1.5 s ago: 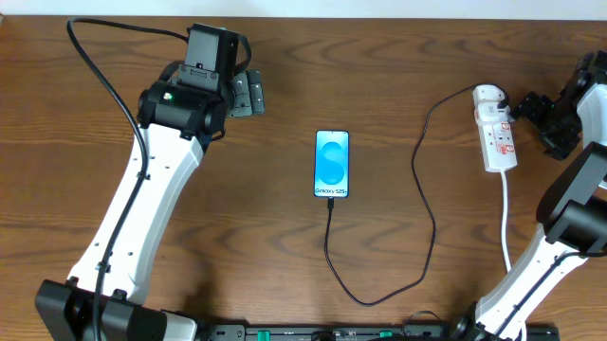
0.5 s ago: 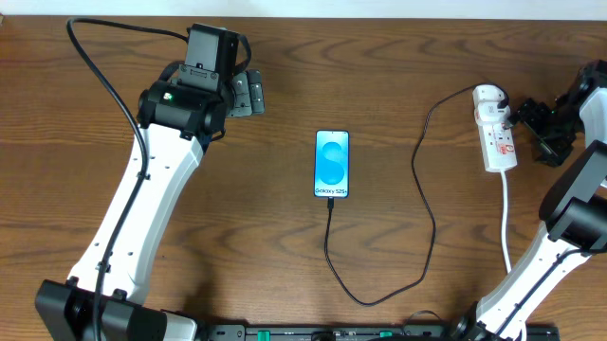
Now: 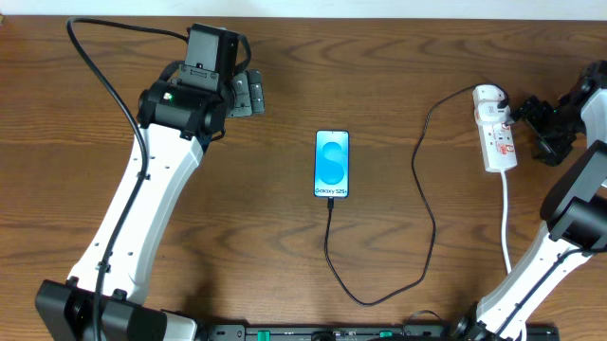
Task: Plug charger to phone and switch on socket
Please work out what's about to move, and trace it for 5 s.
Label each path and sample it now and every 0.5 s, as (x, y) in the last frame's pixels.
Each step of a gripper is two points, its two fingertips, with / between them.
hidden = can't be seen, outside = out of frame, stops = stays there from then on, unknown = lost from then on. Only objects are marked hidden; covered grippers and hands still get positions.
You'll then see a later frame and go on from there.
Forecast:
robot's right gripper: (512, 119)/(539, 152) (511, 120)/(538, 152) (510, 120)/(538, 153) (510, 121)/(537, 153) (510, 121)/(537, 153) (509, 121)/(537, 153) (509, 122)/(536, 154) (529, 123)/(558, 160) (542, 117)/(591, 153) (515, 170)/(575, 195) (500, 194)/(559, 217)

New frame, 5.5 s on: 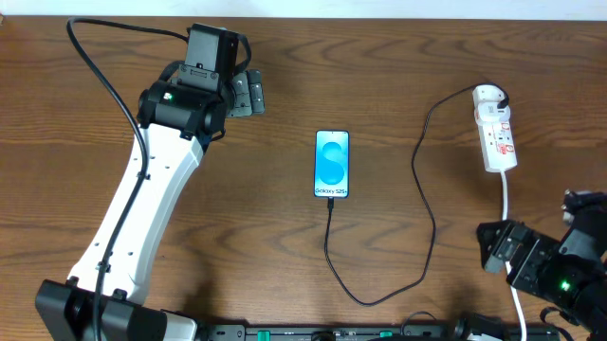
robot's left gripper: (199, 92)/(249, 88) (199, 92)/(249, 88) (199, 92)/(249, 88) (199, 92)/(249, 88) (199, 92)/(249, 88) (199, 92)/(249, 88) (199, 92)/(249, 88) (199, 92)/(249, 88) (199, 92)/(249, 88) (199, 94)/(249, 89) (192, 122)/(241, 115)
robot's right gripper: (481, 228)/(538, 252) (491, 231)/(552, 255) (476, 227)/(541, 232) (449, 235)/(508, 227) (440, 199)/(498, 187) (444, 187)/(499, 183) (442, 192)/(495, 191) stops

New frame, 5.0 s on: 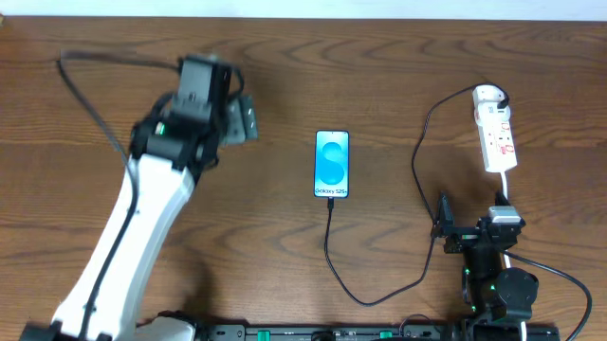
robot's left gripper: (192, 122)/(241, 115) (209, 154)/(251, 170) (177, 174)/(224, 175) (165, 196)/(211, 189) (156, 197)/(202, 189) (159, 196)/(208, 193) stops

